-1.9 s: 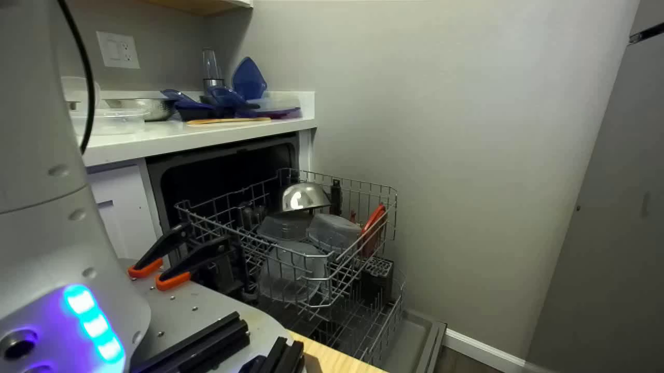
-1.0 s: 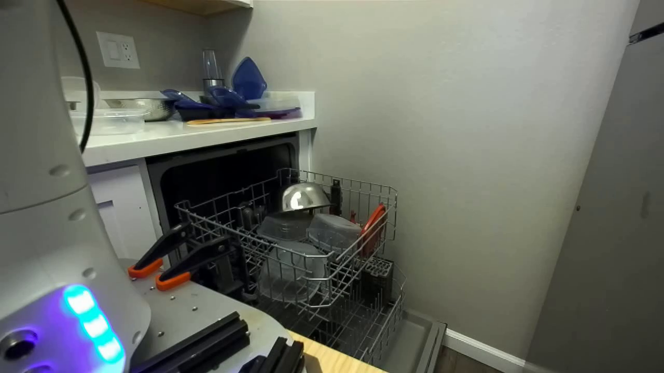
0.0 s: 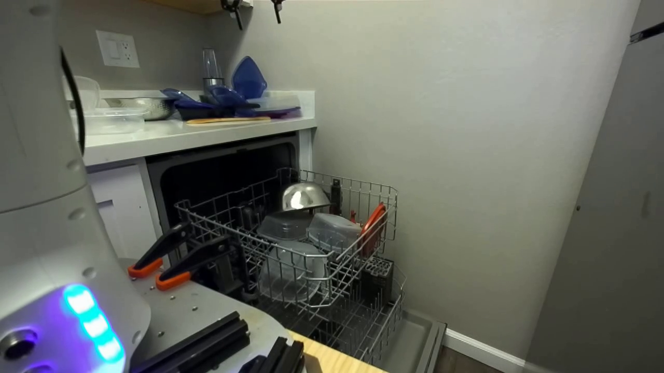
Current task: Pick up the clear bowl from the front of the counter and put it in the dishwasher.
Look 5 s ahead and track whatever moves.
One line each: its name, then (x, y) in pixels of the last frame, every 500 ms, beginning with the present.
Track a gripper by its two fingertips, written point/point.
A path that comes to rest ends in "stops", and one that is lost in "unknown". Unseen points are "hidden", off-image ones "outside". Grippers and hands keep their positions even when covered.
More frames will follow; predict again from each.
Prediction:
gripper: (278, 25)/(244, 31) (239, 55)/(206, 58) (223, 64)/(191, 66) (223, 64)/(191, 66) (190, 75)/(157, 74) (169, 98)/(135, 95) (168, 111)/(134, 106) (167, 115)/(132, 109) (159, 118)/(124, 107) (175, 121)/(143, 107) (167, 124)/(138, 103)

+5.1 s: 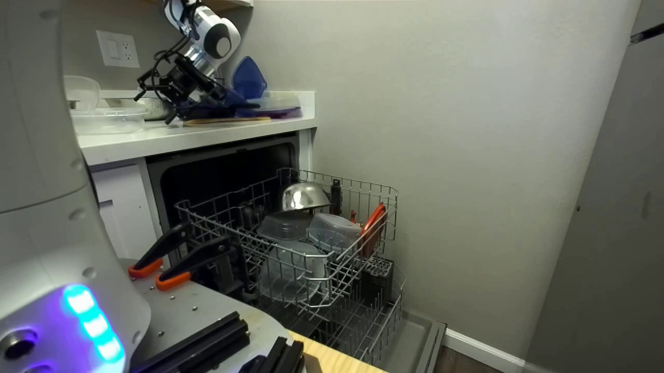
clear plastic bowl: (106, 121) (106, 121) (106, 121) (106, 121) (104, 121) (98, 121) (94, 121) (91, 119) (87, 119) (84, 118) (94, 115)
gripper: (165, 124)/(136, 103) (157, 123)/(129, 100) (159, 125)/(134, 100) (149, 118)/(126, 90) (147, 116)/(124, 87) (138, 116)/(114, 87) (132, 115)/(108, 85) (125, 109)/(105, 83) (123, 110)/(113, 99) (123, 112)/(118, 107) (126, 105)/(122, 100)

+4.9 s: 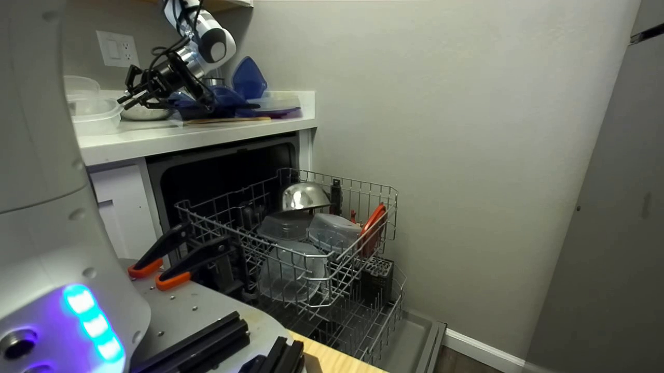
clear plastic bowl: (86, 117) (117, 109) (157, 113) (164, 118) (165, 118) (165, 118) (164, 118) (153, 119) (139, 119) (124, 120) (122, 120)
gripper: (124, 109)/(119, 105) (145, 91)/(141, 87) (170, 77)/(165, 73) (171, 70)/(167, 66) (183, 92)/(164, 78) (201, 106)/(168, 86) (195, 118)/(163, 100) (183, 125)/(157, 110) (174, 118)/(164, 112) (169, 114)/(169, 114) (172, 118)/(159, 110)

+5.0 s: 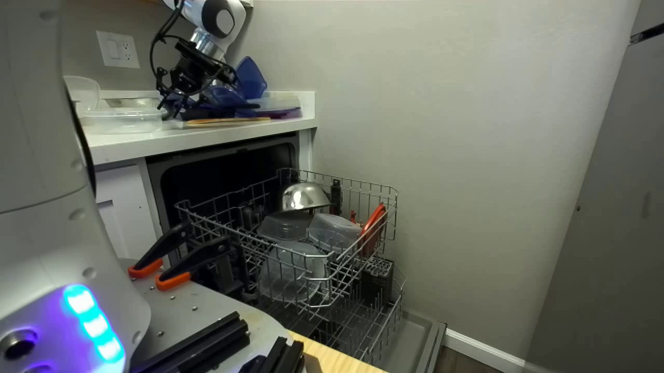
clear plastic bowl: (122, 120) (122, 120) (122, 120) (117, 120) (111, 116) (111, 98) (145, 84) (183, 81) (212, 83) (232, 97) (247, 115)
gripper: (172, 118)/(159, 110) (175, 119)/(147, 102) (170, 117)/(139, 99) (156, 118)/(141, 109) (150, 113)/(145, 110) (146, 96)/(141, 92) (180, 81)/(175, 77) (219, 68)/(213, 65) (243, 57)/(236, 55) (239, 69)/(234, 71) (248, 86)/(244, 89)

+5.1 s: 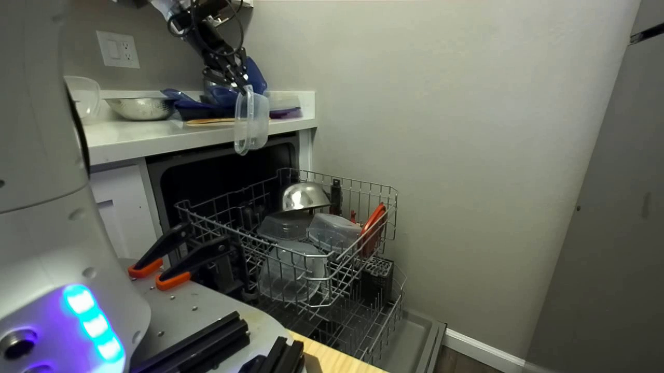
clear plastic bowl: (251, 120) (261, 138) (261, 145) (261, 152) (261, 160) (258, 158) (255, 156) (252, 158) (253, 177) (250, 189) (258, 193)
gripper: (251, 91)/(246, 94) (259, 108)/(255, 111) (255, 130)/(251, 134) (256, 133)/(252, 136) (258, 131)/(255, 135) (256, 122)/(253, 125) (255, 122)/(251, 125) (252, 131)/(249, 134) (256, 150)/(253, 152) (254, 164)/(251, 167) (262, 166)/(259, 168)

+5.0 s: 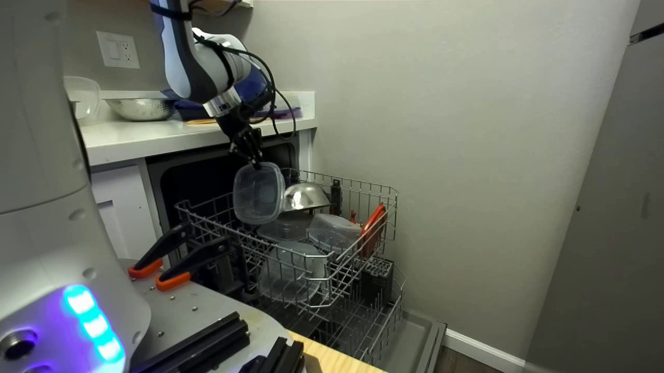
clear plastic bowl: (258, 193) (259, 193) (260, 193) (265, 193) (269, 194) (265, 198) (261, 202) (256, 207) (250, 211) (245, 216) (244, 221)
gripper: (262, 166)/(259, 168) (261, 166)/(258, 169) (261, 166)/(259, 169) (261, 165)/(259, 168) (269, 169)/(267, 173) (264, 174)/(262, 178) (254, 178)/(252, 183) (244, 189)/(241, 193) (236, 196)/(228, 206) (232, 198)/(213, 217) (234, 191)/(213, 213)

